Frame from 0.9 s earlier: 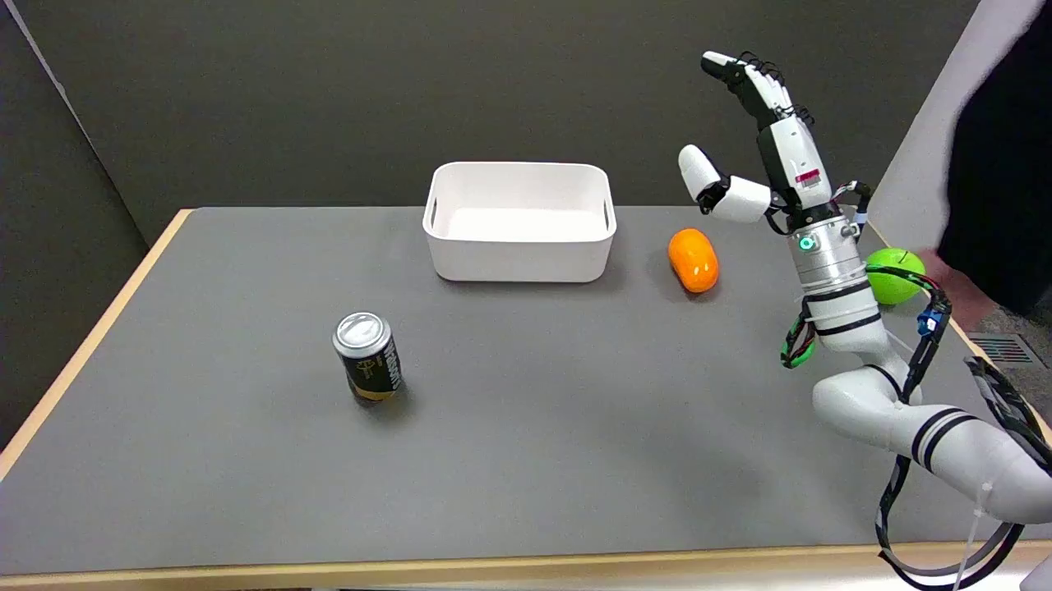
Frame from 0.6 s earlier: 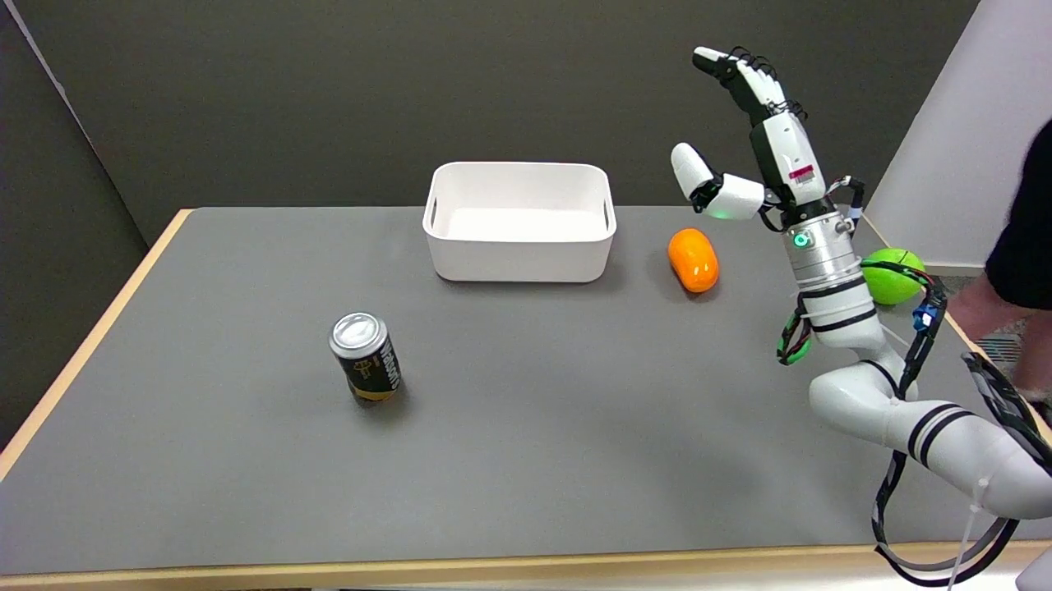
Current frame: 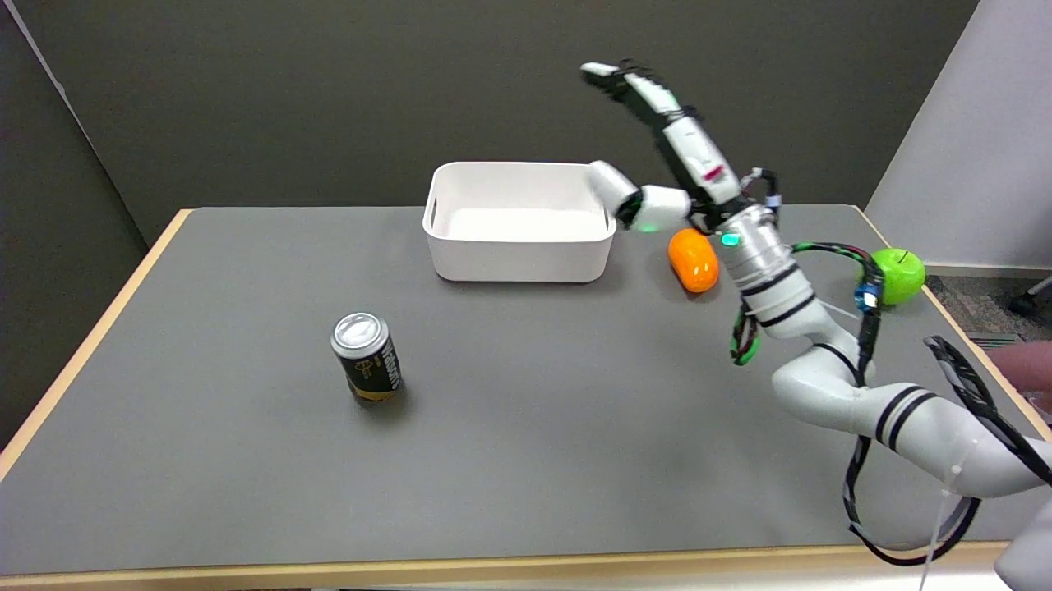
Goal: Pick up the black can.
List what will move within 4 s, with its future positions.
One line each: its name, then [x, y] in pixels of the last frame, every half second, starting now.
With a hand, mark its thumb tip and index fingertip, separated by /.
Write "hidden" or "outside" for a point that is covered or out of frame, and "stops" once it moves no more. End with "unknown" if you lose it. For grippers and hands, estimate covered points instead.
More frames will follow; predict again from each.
white five-fingered robot hand: [595, 166]/[584, 71] [465, 243]/[431, 138] [398, 333]/[337, 243] [369, 351]/[303, 267] [355, 364]/[292, 282] [340, 376]/[281, 297] [355, 387]/[308, 308] [376, 386]/[333, 322] [375, 399]/[350, 323]

